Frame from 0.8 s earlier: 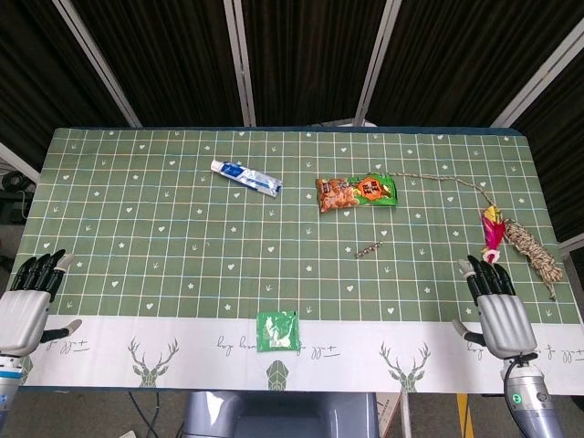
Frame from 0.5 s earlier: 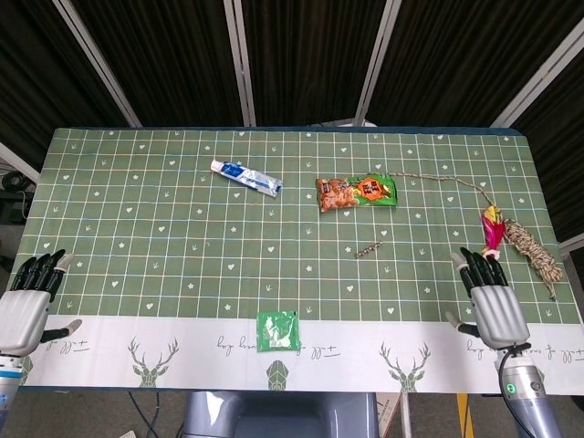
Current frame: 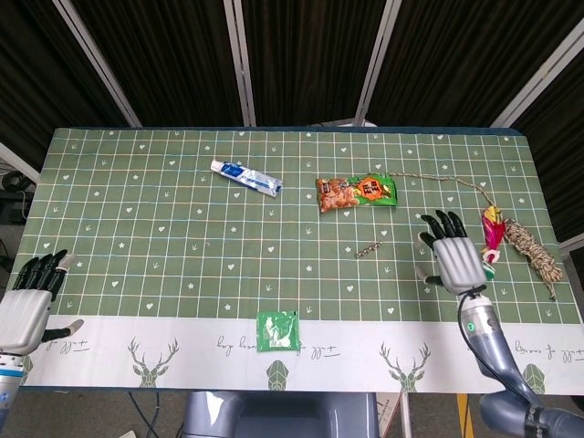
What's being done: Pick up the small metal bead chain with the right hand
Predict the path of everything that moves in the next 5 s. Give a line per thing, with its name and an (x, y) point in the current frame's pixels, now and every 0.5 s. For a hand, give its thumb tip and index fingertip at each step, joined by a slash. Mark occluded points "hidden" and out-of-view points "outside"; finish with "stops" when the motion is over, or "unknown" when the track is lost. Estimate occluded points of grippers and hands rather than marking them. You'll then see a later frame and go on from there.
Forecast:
small metal bead chain: (368, 249) (368, 249) (368, 249) (368, 249) (368, 249) (368, 249) (366, 250) (366, 248) (368, 246) (375, 242) (390, 237)
right robot hand: (417, 267)/(419, 245) (396, 254)/(395, 235) (382, 247)/(382, 234) (379, 246)/(380, 237) (379, 246)/(379, 238) (377, 247)/(376, 240) (376, 249)/(375, 243) (376, 246)/(375, 240) (377, 243)/(376, 237) (380, 241)/(380, 235) (392, 237)/(393, 231)

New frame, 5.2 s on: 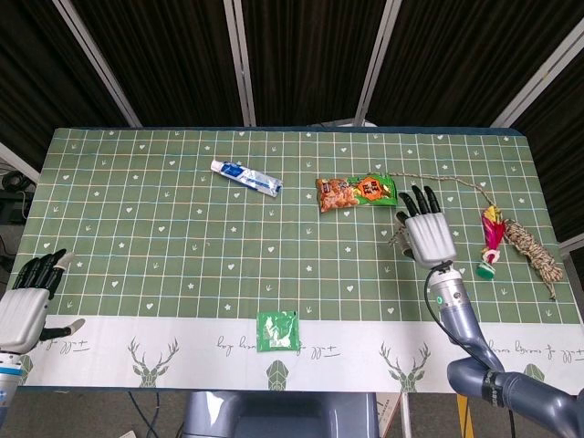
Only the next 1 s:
small metal bead chain: (397, 235) (417, 245) (430, 251)
right robot hand: (400, 236)/(401, 230) (419, 246)/(421, 240) (433, 252)/(434, 246)

